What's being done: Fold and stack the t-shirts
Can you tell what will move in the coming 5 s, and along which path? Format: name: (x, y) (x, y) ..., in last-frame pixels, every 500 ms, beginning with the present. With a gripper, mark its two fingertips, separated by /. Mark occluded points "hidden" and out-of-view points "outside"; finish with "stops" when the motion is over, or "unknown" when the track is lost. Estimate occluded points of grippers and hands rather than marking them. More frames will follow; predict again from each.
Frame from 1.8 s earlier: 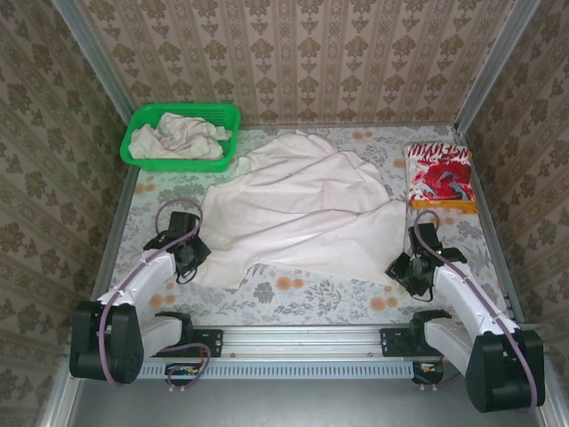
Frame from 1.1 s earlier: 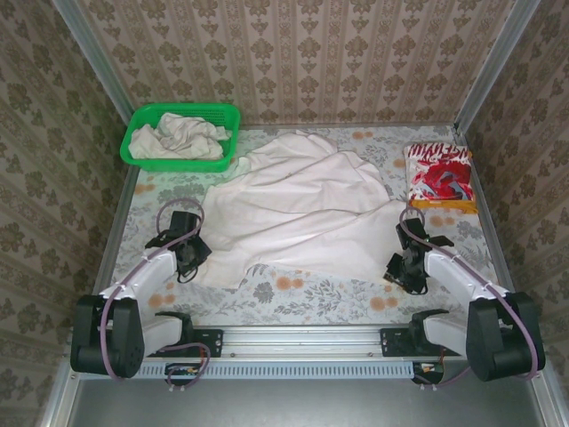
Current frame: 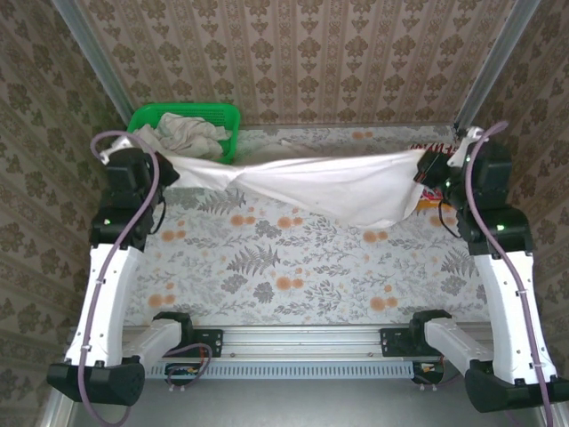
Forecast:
white t-shirt: (316, 181) (308, 168) (300, 156) (297, 107) (296, 79) (307, 132) (309, 119) (309, 94) (311, 138) (309, 207) (307, 210)
robot's left gripper: (161, 161)/(161, 161) (112, 96)/(113, 96) (133, 61)/(134, 61) (153, 17)/(153, 17) (116, 11)/(116, 11) (113, 7)/(113, 7) (156, 3)/(156, 3) outside (184, 132)/(184, 132) (205, 244)/(205, 244) (204, 258)/(204, 258)
robot's right gripper: (426, 156)/(426, 156) (467, 94)/(467, 94) (474, 63)/(474, 63) (465, 25)/(465, 25) (504, 15)/(504, 15) (509, 21)/(509, 21) (479, 28)/(479, 28) outside (458, 133)/(458, 133) (409, 259)/(409, 259) (406, 272)/(406, 272)

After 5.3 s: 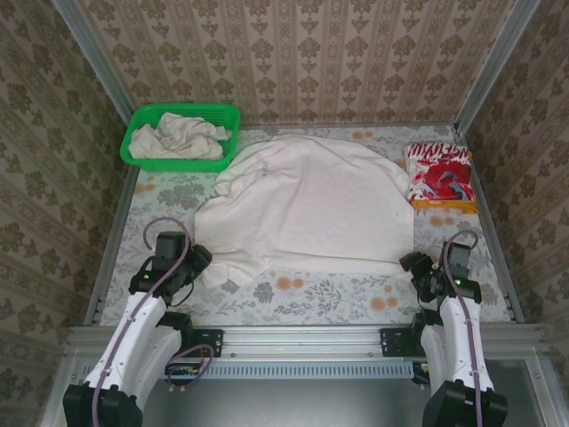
white t-shirt: (307, 211) (307, 212) (309, 213) (322, 221) (319, 221) stops
robot's left gripper: (194, 266)/(204, 255) (203, 223)/(225, 207) (232, 220)/(254, 209) (233, 237)/(257, 226) (242, 192)/(261, 184) (240, 180)/(255, 175) (239, 172)/(264, 165) (227, 150)/(256, 141) (208, 238)/(227, 228) (210, 253)/(222, 244) (208, 239)/(223, 227)
robot's right gripper: (404, 263)/(414, 282) (366, 214)/(390, 226) (352, 197)/(372, 206) (365, 200)/(385, 210) (355, 192)/(376, 200) (362, 199)/(383, 209) (366, 195)/(387, 205) (378, 200)/(399, 212) (388, 204)/(409, 216) (378, 208)/(400, 220) (380, 205)/(401, 217)

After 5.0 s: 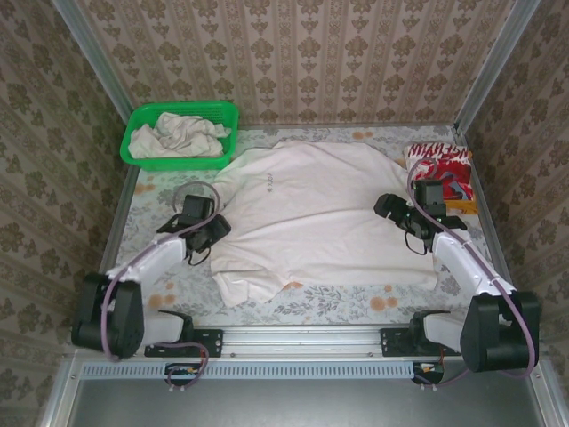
robot's left gripper: (208, 238)/(223, 227) (202, 274)/(217, 259) (214, 281)/(222, 270) (216, 280)/(223, 272) (216, 288)/(223, 278) (214, 292)/(221, 282) (216, 293)/(222, 284) (220, 284)/(224, 278) (222, 278)/(223, 278) stops
robot's right gripper: (380, 205)/(402, 217) (379, 209)/(400, 221) (377, 209)/(398, 221) (377, 209)/(398, 221) (377, 209)/(398, 221) (376, 209)/(397, 221) (373, 209)/(394, 221) (370, 210)/(391, 222) (372, 212)/(393, 223) (418, 253)/(432, 267) (423, 271)/(428, 278)

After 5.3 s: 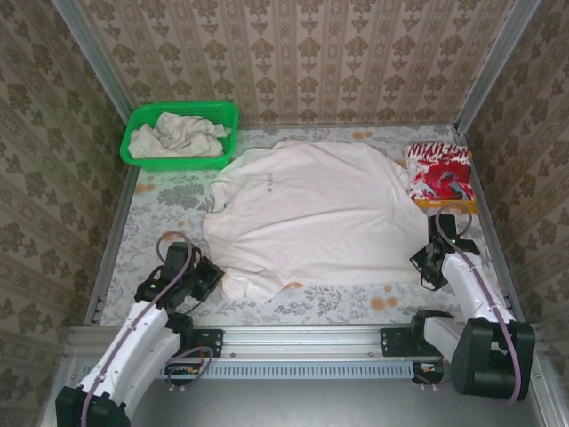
white t-shirt: (315, 220) (313, 215) (312, 204) (311, 198) (311, 196) (311, 194) (311, 193) (311, 193) (310, 196) (301, 213) (300, 213)
robot's left gripper: (221, 275)/(221, 274) (213, 259)/(214, 259) (210, 236)/(210, 236) (209, 206)/(209, 206) (212, 189)/(212, 189) (214, 183)/(214, 183) (214, 184)/(218, 180) (211, 192)/(231, 177) (217, 223)/(235, 207) (202, 250)/(221, 234) (188, 240)/(209, 219)
robot's right gripper: (426, 272)/(426, 272) (431, 260)/(431, 260) (430, 238)/(430, 238) (425, 218)/(425, 218) (422, 210)/(422, 210) (418, 202)/(418, 202) (407, 191)/(420, 202) (368, 188)/(389, 195) (360, 218)/(378, 226) (363, 239)/(382, 248) (307, 221)/(327, 222)

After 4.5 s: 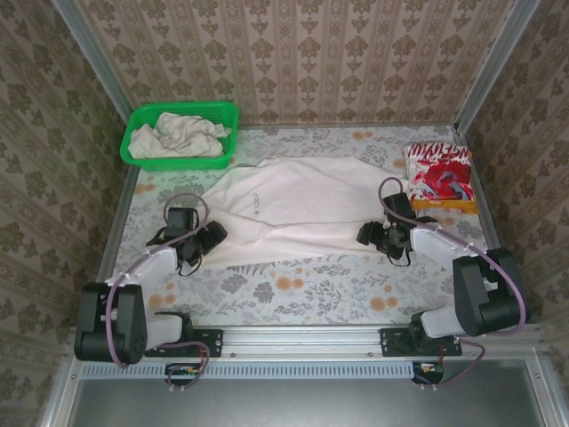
white t-shirt: (301, 213) (300, 213) (300, 213) (300, 213) (300, 213) (300, 213) (300, 213) (303, 226) (304, 231) stops
robot's left gripper: (202, 251)/(220, 234) (188, 240)/(208, 219) (176, 238)/(194, 214) (179, 243)/(196, 219) (179, 242)/(196, 219) (183, 239)/(201, 217) (219, 226)/(236, 209) (217, 248)/(234, 231) (206, 225)/(228, 210) (212, 199)/(236, 190) (210, 209)/(234, 199)
robot's right gripper: (362, 239)/(382, 248) (305, 221)/(325, 222) (248, 247)/(260, 245) (250, 243)/(252, 243) (260, 241)/(260, 241) (264, 241)/(279, 241) (307, 216)/(322, 220) (323, 237)/(338, 241) (320, 227)/(336, 231) (275, 172)/(291, 170) (263, 174)/(274, 172)

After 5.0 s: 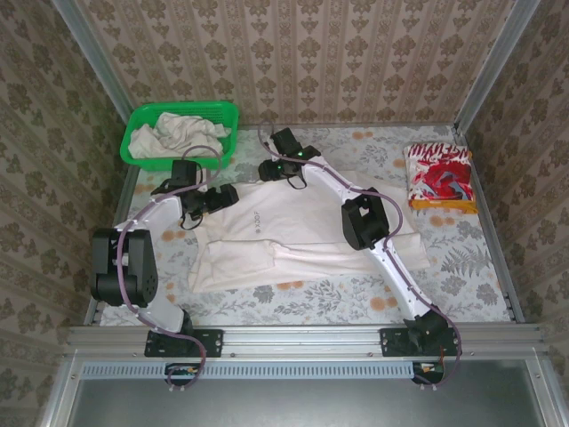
robot's left gripper: (210, 209)/(234, 199) (211, 207)/(235, 197) (205, 208)/(228, 194) (210, 183)/(235, 173) (214, 189)/(238, 178) (214, 198)/(238, 186) (213, 200)/(237, 188) (206, 200)/(231, 188) (208, 200)/(232, 187) (206, 204)/(230, 191) (206, 206)/(230, 193)
robot's right gripper: (263, 174)/(274, 172) (265, 169)/(265, 169) (259, 169)/(259, 169) (269, 186)/(271, 185) (271, 219)/(281, 209) (261, 176)/(274, 171) (262, 183)/(262, 183) (267, 222)/(267, 222) (252, 201)/(266, 190) (260, 205)/(274, 202) (278, 201)/(291, 198)

